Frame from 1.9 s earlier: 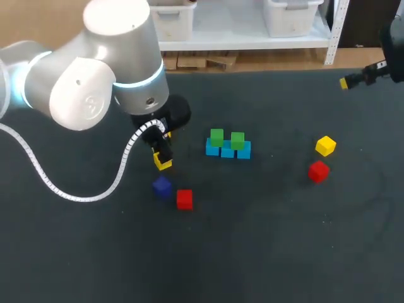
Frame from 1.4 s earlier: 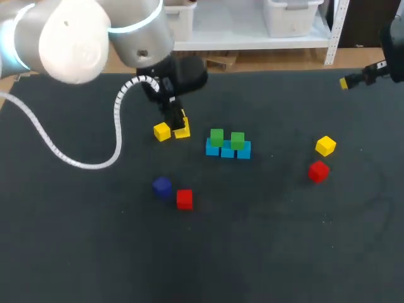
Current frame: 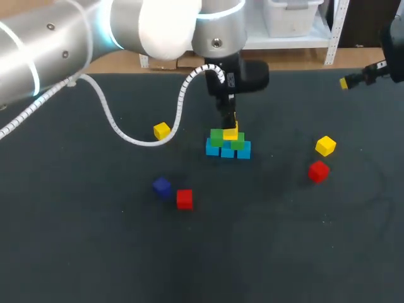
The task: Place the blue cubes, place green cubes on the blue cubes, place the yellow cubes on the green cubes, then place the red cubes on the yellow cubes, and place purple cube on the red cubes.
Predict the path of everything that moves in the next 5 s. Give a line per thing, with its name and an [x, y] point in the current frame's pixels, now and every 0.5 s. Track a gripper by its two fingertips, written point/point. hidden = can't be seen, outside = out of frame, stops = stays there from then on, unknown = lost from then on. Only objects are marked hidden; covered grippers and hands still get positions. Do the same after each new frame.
robot's left gripper: [231, 124]/[231, 133] [229, 124]/[229, 133] [228, 124]/[229, 133] [227, 124]/[228, 132] [227, 125]/[228, 134] [227, 118]/[229, 138] [207, 98]/[216, 123] [171, 100]/[185, 125] [147, 109]/[161, 135] [146, 117]/[158, 142] [152, 118]/[164, 141]

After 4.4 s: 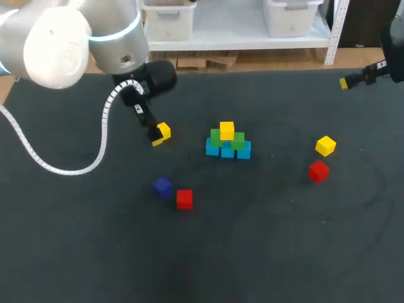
yellow cube: [162, 131] [162, 131] [162, 131] [169, 126] [175, 120] [191, 124] [213, 137] [213, 137] [212, 135] stops
robot's left gripper: [144, 117]/[157, 142] [151, 117]/[163, 140] [151, 120]/[164, 142] [157, 127]/[164, 140] [167, 116]/[169, 124] [187, 117]/[186, 126] [213, 130]/[211, 138] [211, 129]/[210, 138] [210, 128]/[209, 136] [209, 125]/[208, 133] [211, 125]/[210, 133]

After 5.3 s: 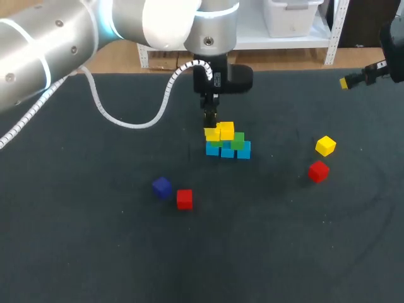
robot's left gripper: [211, 125]/[210, 133] [211, 125]/[211, 133] [210, 124]/[210, 132] [210, 122]/[210, 129] [211, 122]/[211, 132] [212, 115]/[212, 137] [214, 114]/[214, 137] [217, 115]/[218, 136] [218, 117]/[219, 133] [219, 120]/[219, 131] [219, 109]/[221, 132]

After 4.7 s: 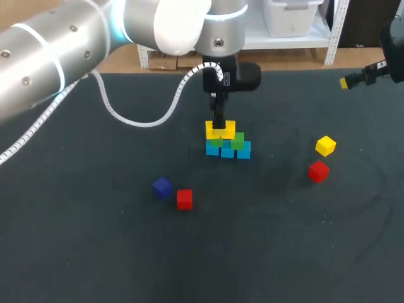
robot's left gripper: [219, 118]/[219, 133] [214, 95]/[218, 118] [186, 61]/[200, 84] [131, 51]/[157, 75] [77, 57]/[113, 78] [58, 72]/[95, 89] [54, 72]/[92, 89] stops
robot's right gripper: [345, 85]/[373, 74] [345, 85]/[373, 74] [345, 85]/[373, 74] [345, 85]/[373, 74] [345, 85]/[373, 74] [345, 85]/[373, 74] [345, 85]/[373, 74] [345, 85]/[373, 74] [335, 99]/[361, 85] [325, 134]/[351, 119] [321, 143]/[340, 130]

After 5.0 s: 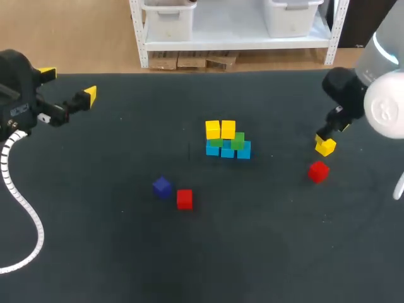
yellow cube: [326, 146] [326, 146] [326, 146] [320, 140] [307, 126] [287, 122] [263, 125] [249, 131] [243, 130] stops
robot's right gripper: [321, 143]/[340, 130] [325, 149]/[338, 139] [331, 151]/[340, 142] [328, 144]/[333, 138] [316, 125]/[317, 116] [288, 122]/[287, 114] [269, 126]/[267, 117] [256, 135]/[254, 126] [249, 133]/[247, 123] stops

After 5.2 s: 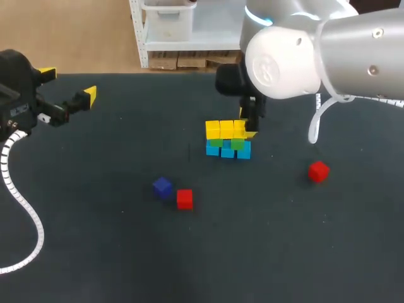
red cube: [319, 172] [319, 172] [319, 172] [319, 172] [319, 172] [319, 162] [318, 153] [316, 139] [300, 110] [271, 111] [252, 114]
robot's right gripper: [248, 135]/[245, 120] [255, 131]/[253, 105] [286, 124]/[298, 103] [294, 138]/[316, 121] [308, 162]/[331, 143] [312, 179]/[336, 161] [317, 177]/[326, 169] [319, 141]/[323, 133] [299, 118]/[300, 108] [271, 116]/[269, 106] [252, 122]/[249, 112]

